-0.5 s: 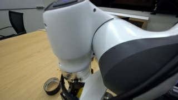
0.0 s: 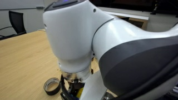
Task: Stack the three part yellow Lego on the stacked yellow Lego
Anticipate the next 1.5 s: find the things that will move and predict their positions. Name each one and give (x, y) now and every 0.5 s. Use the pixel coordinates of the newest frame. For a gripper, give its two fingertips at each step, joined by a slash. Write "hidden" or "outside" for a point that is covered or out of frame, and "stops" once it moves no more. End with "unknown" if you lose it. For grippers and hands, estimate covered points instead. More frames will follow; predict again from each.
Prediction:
gripper: (86, 84)/(73, 99) (85, 84)/(72, 99) (83, 82)/(69, 97) (74, 70)/(57, 82)

